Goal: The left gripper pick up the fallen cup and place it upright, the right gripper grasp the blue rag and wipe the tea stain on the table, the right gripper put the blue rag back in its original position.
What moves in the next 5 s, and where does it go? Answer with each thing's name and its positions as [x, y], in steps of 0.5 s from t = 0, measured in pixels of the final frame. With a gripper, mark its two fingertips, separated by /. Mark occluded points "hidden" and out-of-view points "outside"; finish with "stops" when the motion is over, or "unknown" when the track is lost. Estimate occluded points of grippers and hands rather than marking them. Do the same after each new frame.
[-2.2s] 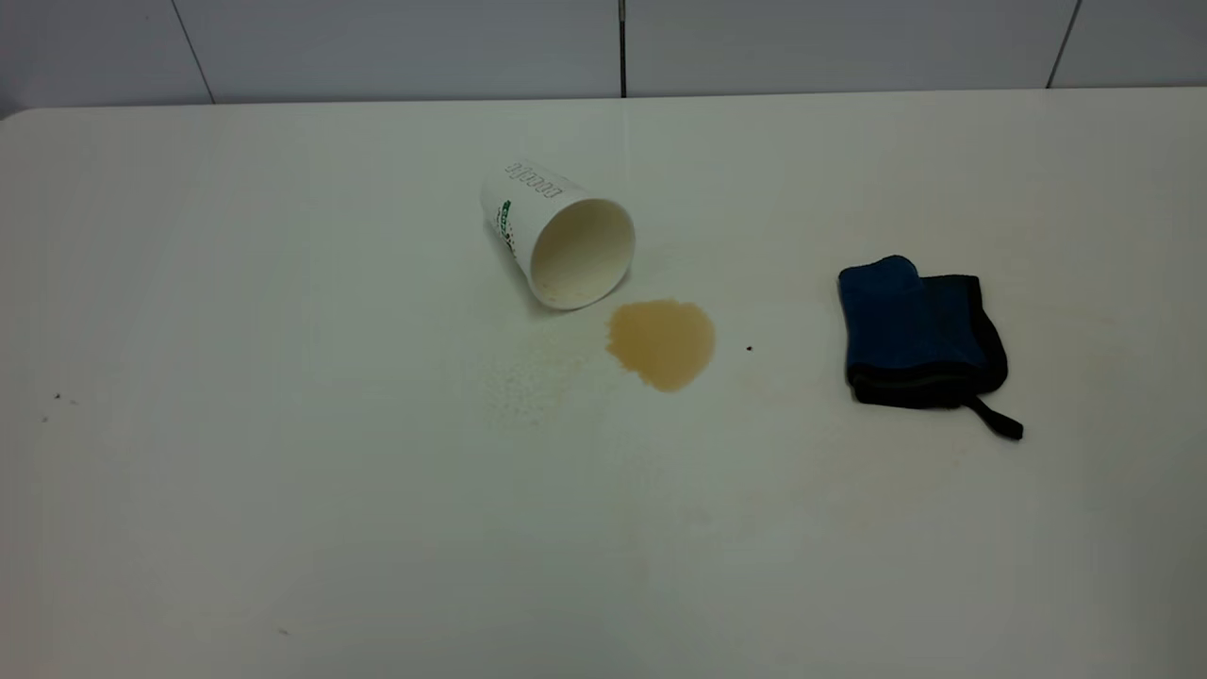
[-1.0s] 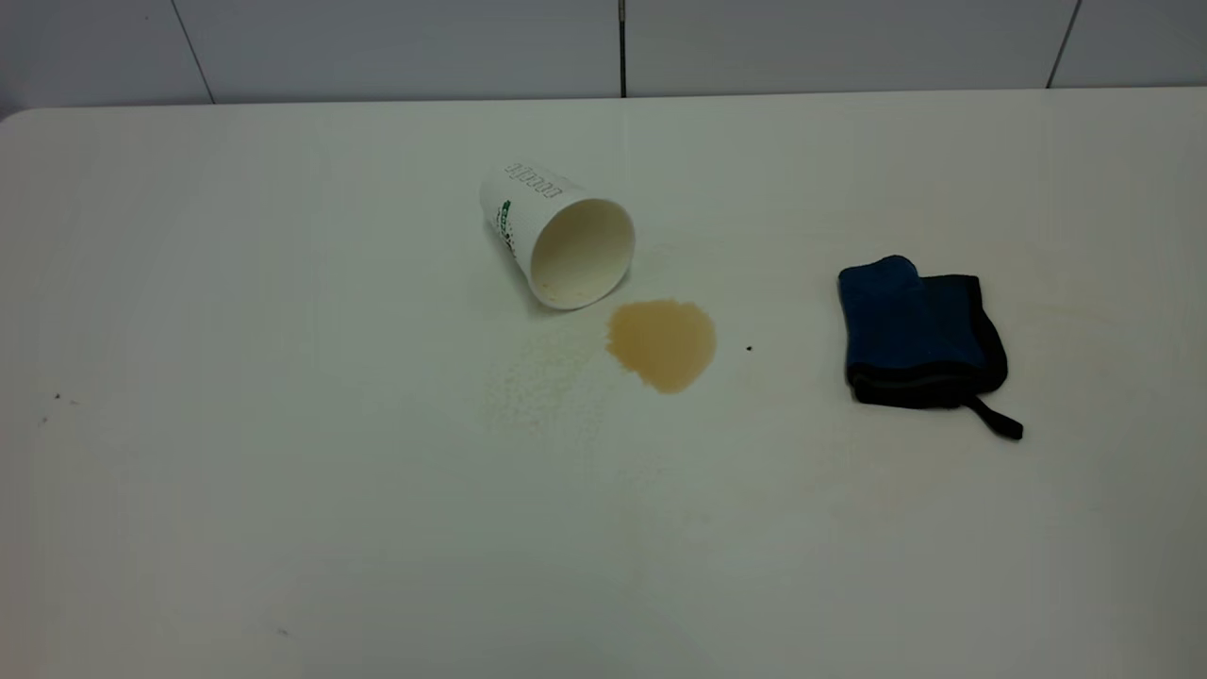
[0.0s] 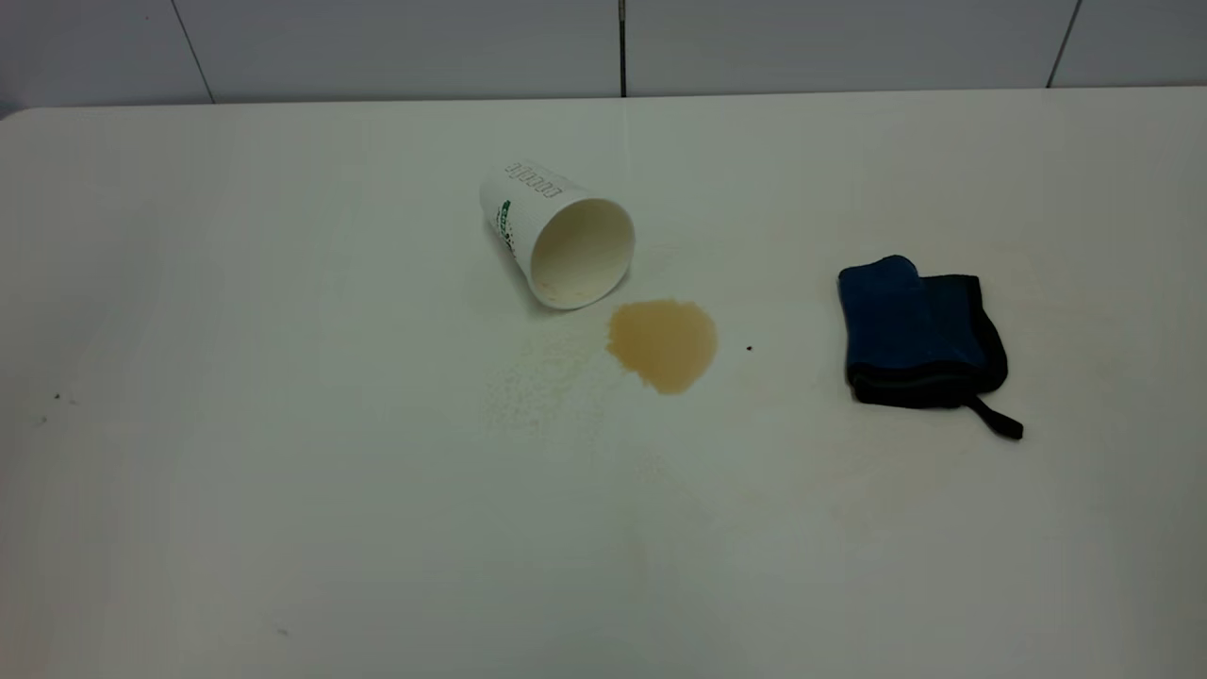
white paper cup: [558, 236] [558, 236] [558, 236] [558, 236] [558, 236] [558, 236] [532, 217] [468, 119] [427, 109] [407, 163] [403, 189]
robot's left gripper: outside outside [454, 107]/[520, 163] [557, 111]/[610, 177] [550, 152]/[596, 215] [527, 173]/[571, 231] [506, 181]/[517, 195] [445, 46]/[446, 47] [377, 80]/[378, 81] [323, 131]/[324, 131] [353, 201]/[354, 201]

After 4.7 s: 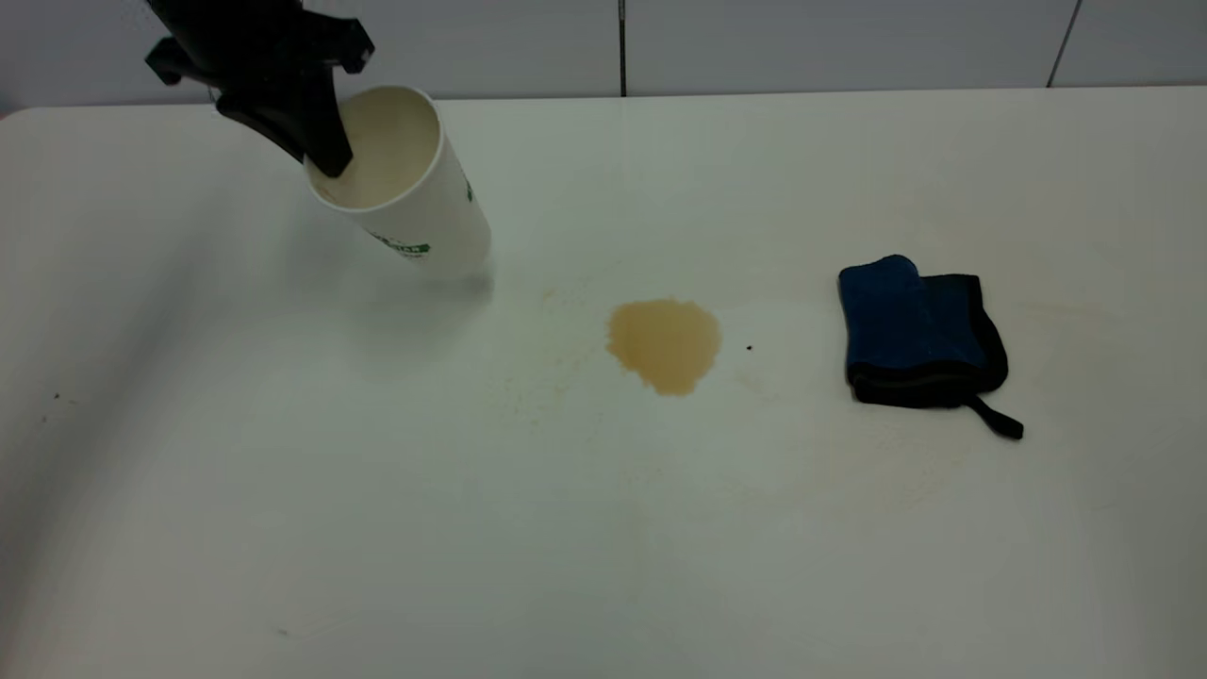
white paper cup: [400, 181] [405, 193] [411, 205] [417, 216] stops
robot's left gripper: [338, 166]/[339, 166] [354, 216]/[357, 216] [338, 208]/[376, 208] outside outside outside outside outside outside outside outside

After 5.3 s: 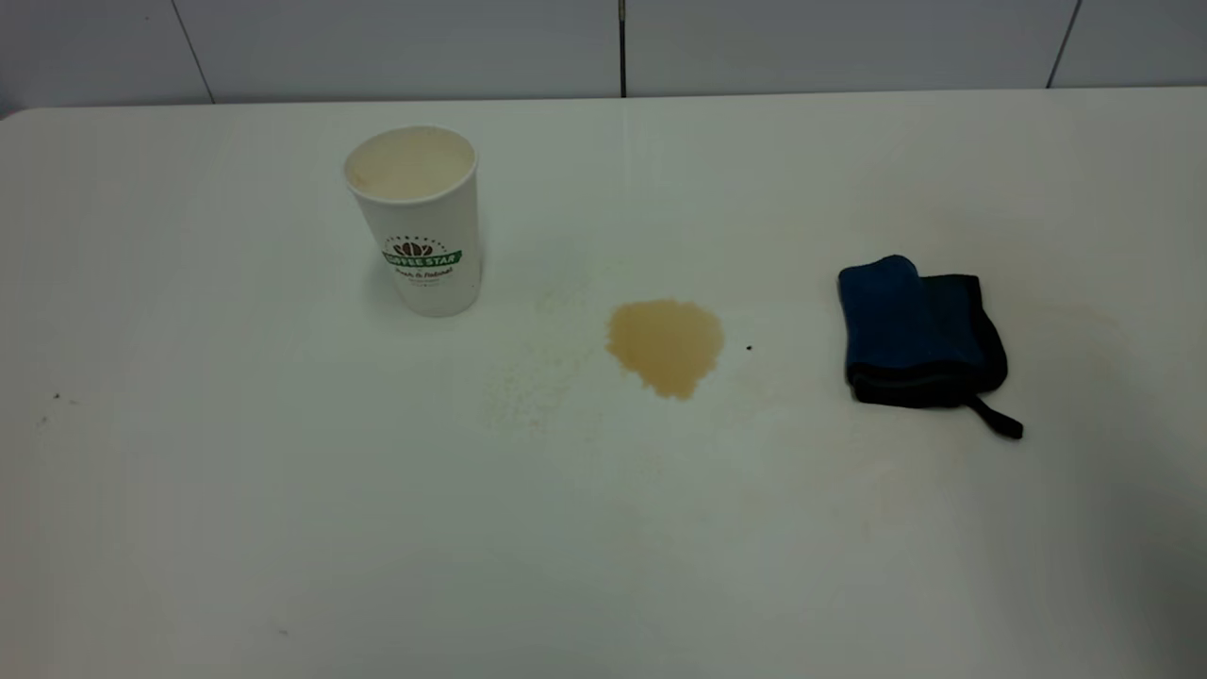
blue rag with black trim: [922, 338] [922, 338] [922, 338] [817, 328] [712, 318] [656, 389] [771, 352] [693, 325] [683, 333] [810, 314] [968, 282]
robot's right gripper: outside [1015, 181]/[1104, 169] [915, 277]/[985, 264] [882, 316]/[924, 303] [737, 271]/[745, 267] [584, 380]/[591, 376] [826, 302]/[834, 298] [636, 285]/[644, 281] [541, 416]/[550, 410] [781, 294]/[789, 290] [959, 264]/[973, 260]

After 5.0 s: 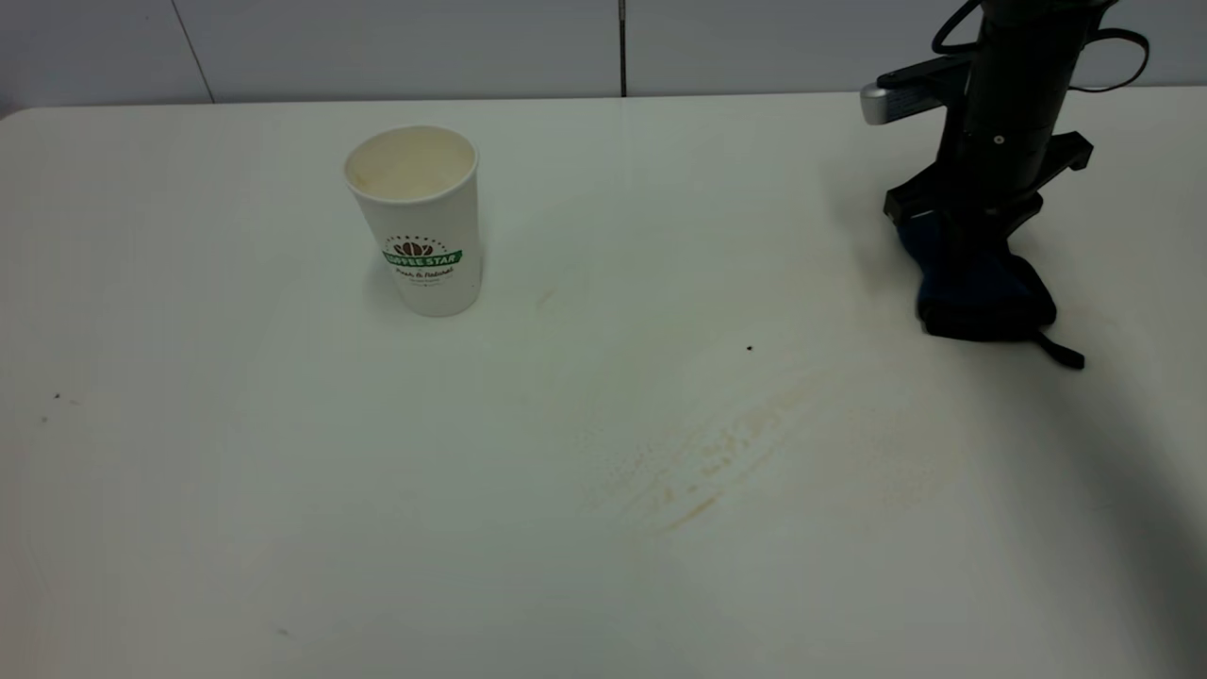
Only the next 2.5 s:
robot's right gripper: [959, 264]/[975, 259] [972, 103]/[1060, 83] outside outside outside outside

